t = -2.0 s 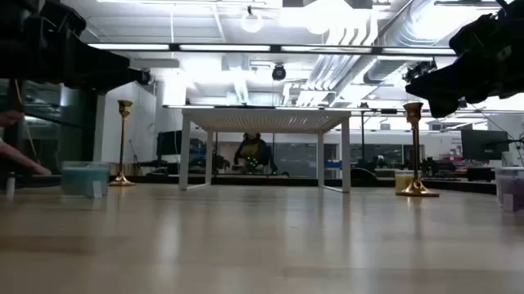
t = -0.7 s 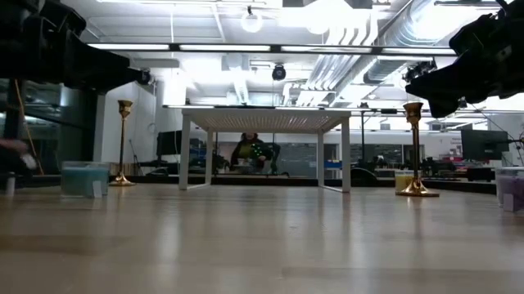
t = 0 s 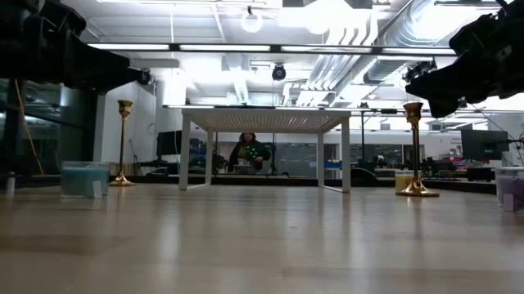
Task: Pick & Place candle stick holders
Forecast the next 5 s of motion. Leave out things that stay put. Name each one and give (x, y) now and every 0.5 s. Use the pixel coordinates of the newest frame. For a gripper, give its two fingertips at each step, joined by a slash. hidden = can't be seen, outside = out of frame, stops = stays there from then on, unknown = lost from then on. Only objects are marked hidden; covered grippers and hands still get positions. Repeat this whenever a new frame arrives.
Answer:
robot's right gripper: (411, 89)/(406, 93) (410, 87)/(406, 92) (415, 73)/(410, 81) outside/(431, 2) (416, 16)/(415, 21) (386, 17)/(388, 18) (371, 63)/(373, 62) (382, 114)/(381, 113) (403, 135)/(402, 135) (407, 150)/(402, 150) (407, 168)/(403, 167)

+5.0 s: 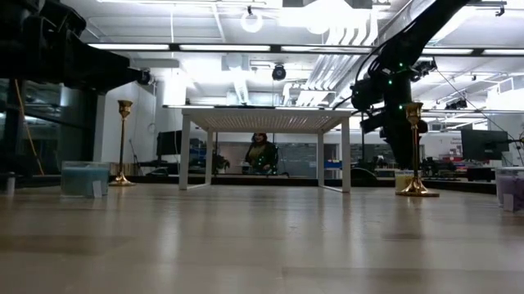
yellow candle in glass cup: (405, 180) (405, 180) (405, 180) (405, 180) (406, 180) (407, 181) (406, 181) (404, 181) (403, 181) (402, 178) (392, 155)
robot's right gripper: (407, 168)/(403, 167) (402, 170)/(399, 169) (402, 170)/(400, 169) (402, 170)/(400, 169) (401, 170)/(399, 170) (406, 176)/(403, 175) (400, 172)/(398, 171) (401, 172)/(399, 171) (401, 172)/(399, 171) (402, 171)/(402, 171) (393, 145)/(393, 145)

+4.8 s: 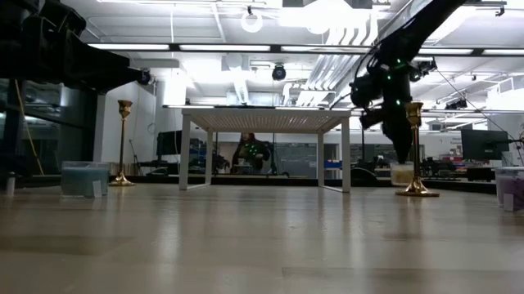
yellow candle in glass cup: (402, 174) (377, 127) (354, 111) (334, 99) (324, 103) (314, 108) (312, 109) (313, 111) (312, 112) (314, 111) (316, 109)
robot's right gripper: (404, 161)/(404, 161) (380, 117)/(380, 117) (362, 89)/(362, 89) (332, 92)/(332, 92) (318, 102)/(318, 102) (316, 101)/(316, 101) (317, 101)/(317, 101) (317, 104)/(317, 104) (315, 104)/(315, 104) (318, 105)/(318, 105) (319, 112)/(319, 112)

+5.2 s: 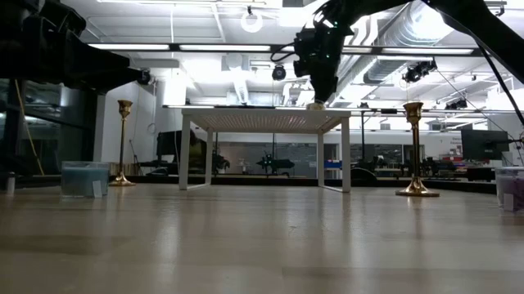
robot's right gripper: (317, 111)/(317, 111) (317, 112)/(317, 112) (316, 111)/(316, 111) (314, 111)/(314, 111) (313, 110)/(313, 110) (313, 110)/(313, 110) (314, 97)/(315, 97) (329, 64)/(330, 68) (357, 55)/(357, 61) (427, 69)/(424, 77) (493, 123)/(490, 128)

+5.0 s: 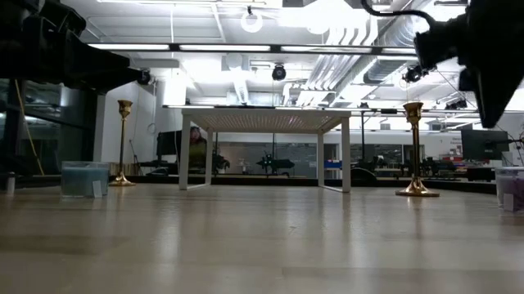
purple candle in glass cup: (513, 189) (513, 189) (513, 189) (513, 189) (513, 189) (513, 189) (513, 177) (513, 164) (510, 137) (495, 117) (479, 101)
robot's right gripper: (493, 123)/(490, 128) (510, 156)/(517, 158) outside outside outside outside outside outside (522, 127)/(522, 127) (482, 102)/(482, 102) (481, 100)/(481, 100)

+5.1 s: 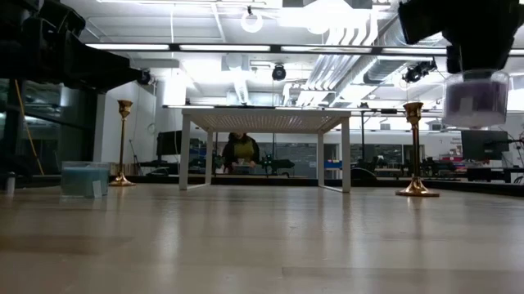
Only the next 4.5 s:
purple candle in glass cup: (476, 99) (412, 31) (387, 52) (361, 59) (336, 61) (310, 63) (290, 67) (289, 79) (288, 90) (287, 100)
robot's left gripper: (141, 76)/(128, 68) (141, 76)/(128, 68) (140, 75)/(127, 66) (141, 72)/(128, 62) (156, 58)/(147, 50) (194, 44)/(188, 36) (194, 51)/(190, 44) (191, 63)/(187, 56) (191, 63)/(187, 56) (190, 67)/(185, 61)
robot's right gripper: (474, 97)/(474, 97) (411, 41)/(411, 41) (396, 64)/(396, 64) (367, 63)/(367, 63) (340, 62)/(340, 62) (319, 51)/(319, 51) (296, 69)/(296, 69) (296, 94)/(296, 94) (285, 91)/(285, 91) (297, 96)/(297, 96)

